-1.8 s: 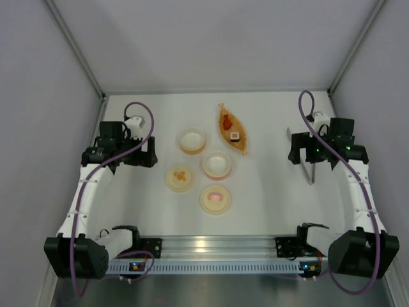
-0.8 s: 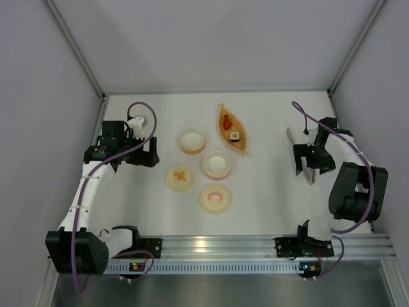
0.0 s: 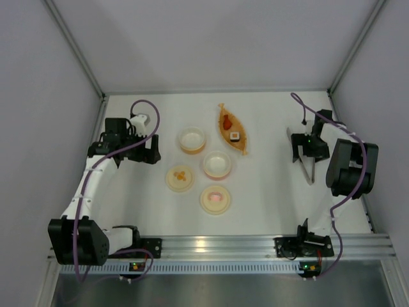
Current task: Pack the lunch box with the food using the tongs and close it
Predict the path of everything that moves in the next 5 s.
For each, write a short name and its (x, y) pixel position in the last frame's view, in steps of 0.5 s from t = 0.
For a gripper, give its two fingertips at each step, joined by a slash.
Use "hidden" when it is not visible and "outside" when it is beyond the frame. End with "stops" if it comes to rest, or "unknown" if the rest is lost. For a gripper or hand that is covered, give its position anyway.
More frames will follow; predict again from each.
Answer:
metal tongs: (305, 155) (304, 155) (302, 155) (300, 149) (298, 134) (278, 120) (251, 121) (245, 125) (241, 126) (241, 126) (244, 122)
robot's left gripper: (140, 153)/(160, 157) (141, 153)/(160, 157) (140, 152)/(160, 156) (140, 152)/(159, 156) (140, 152)/(160, 155) (140, 147)/(160, 151) (139, 146)/(159, 149) stops
robot's right gripper: (294, 161)/(315, 161) (294, 161)/(313, 161) (297, 161)/(309, 161) (297, 149)/(307, 149) (298, 141)/(306, 140) (270, 125)/(278, 122) (249, 127)/(256, 124) (243, 129)/(249, 126) (240, 130)/(247, 128) stops

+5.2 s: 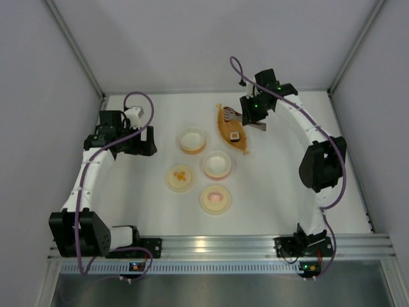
metal tongs: (245, 120) (236, 112) (222, 128) (216, 135) (215, 136) (216, 133) (237, 131) (261, 130) stops
red toy drumstick: (228, 114) (213, 104) (198, 124) (193, 134) (194, 138) stops
robot's left gripper: (136, 147)/(156, 150) (135, 147)/(154, 148) (134, 147)/(153, 149) (134, 148)/(153, 149) (133, 149)/(153, 149) (134, 149)/(153, 149) (136, 147)/(154, 149) (144, 152)/(159, 155) (146, 153)/(161, 157) stops
robot's right gripper: (244, 124)/(248, 123) (235, 119)/(239, 116) (217, 136)/(220, 133) (216, 142)/(219, 139) (215, 143)/(219, 139) (213, 140)/(218, 135) (242, 132)/(247, 128) (263, 138)/(267, 133) (261, 135)/(265, 129) (260, 137)/(264, 130) (260, 139)/(264, 132)

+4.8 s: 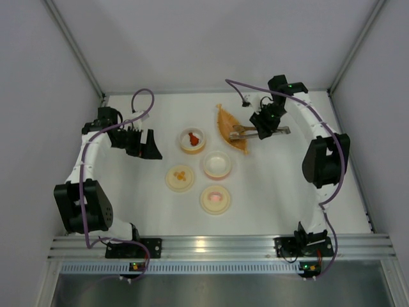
metal tongs: (259, 131) (259, 130) (259, 130) (259, 129) (258, 119) (247, 154) (245, 152) (244, 158) (243, 157) (260, 133) (298, 132)
square sushi piece: (235, 136) (235, 136) (235, 135) (235, 134) (230, 120) (218, 159) (216, 156) (217, 162) stops
robot's left gripper: (148, 154)/(162, 157) (148, 154)/(162, 157) (148, 154)/(162, 157) (149, 154)/(162, 157) (146, 152)/(161, 154) (146, 151)/(161, 153) (146, 151)/(161, 153) (146, 151)/(161, 153) (146, 151)/(161, 153) (145, 151)/(161, 152) (144, 147)/(159, 149)
robot's right gripper: (261, 138)/(264, 132) (260, 138)/(264, 131) (261, 136)/(264, 130) (261, 136)/(263, 131) (259, 124)/(262, 119) (249, 160)/(251, 154) (246, 158)/(249, 152) (246, 163)/(248, 158) (244, 164)/(248, 156) (251, 144)/(256, 139) (303, 136)/(312, 135)

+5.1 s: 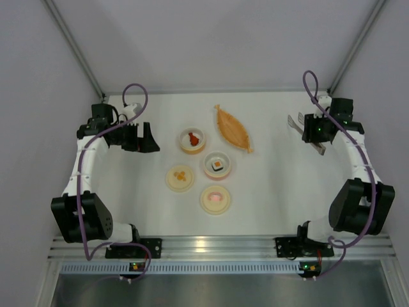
metal tongs: (307, 134) (305, 146) (302, 155) stops
cream lid with orange handle: (180, 178) (180, 178) (180, 178) (180, 178) (180, 178) (180, 178) (180, 178) (180, 178) (177, 169) (182, 133) (185, 132)
robot's left gripper: (143, 146)/(159, 148) (142, 147)/(158, 149) (142, 148)/(158, 150) (141, 149)/(157, 154) (146, 151)/(155, 169) (179, 164)/(178, 182) (183, 164)/(180, 179) (181, 174)/(180, 182) (177, 177)/(177, 178) (180, 129)/(181, 129) (183, 128)/(184, 128)
robot's right gripper: (304, 138)/(312, 137) (302, 151)/(311, 150) (296, 161)/(310, 160) (293, 153)/(313, 150) (289, 134)/(309, 130) (286, 146)/(306, 142) (284, 150)/(303, 147) (283, 152)/(301, 150) stops

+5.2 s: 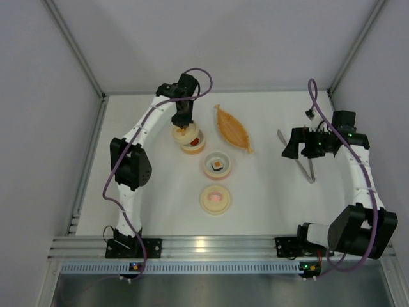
cream lid with orange handle: (185, 132) (190, 135) (191, 137) stops
robot's left gripper: (183, 128)/(184, 128) (189, 130)/(190, 130) (189, 132)/(190, 132) (196, 132)/(197, 132) (192, 130)/(193, 130) (190, 133)/(191, 133) (191, 134)/(192, 134) (191, 134)/(192, 134) (191, 134)/(192, 134) (193, 135)/(198, 136) (193, 136)/(201, 138)

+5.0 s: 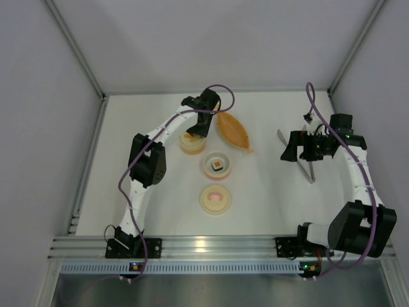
robot's left gripper: (193, 136)/(201, 138) (191, 136)/(202, 139) (186, 119)/(202, 123) (177, 135)/(182, 136) (197, 135)/(198, 135) (204, 136)/(205, 136) (205, 135)/(206, 135) (172, 106)/(181, 106) (143, 133)/(153, 127) (132, 129)/(140, 118) (131, 129)/(138, 118)
robot's right gripper: (281, 158)/(299, 157) (281, 158)/(299, 157) (280, 157)/(297, 156) (268, 163)/(281, 156) (267, 166)/(280, 158) (267, 166)/(281, 158) (266, 162)/(280, 154) (241, 181)/(249, 168) (222, 195)/(225, 181) (215, 193)/(218, 183) (211, 200)/(214, 189)

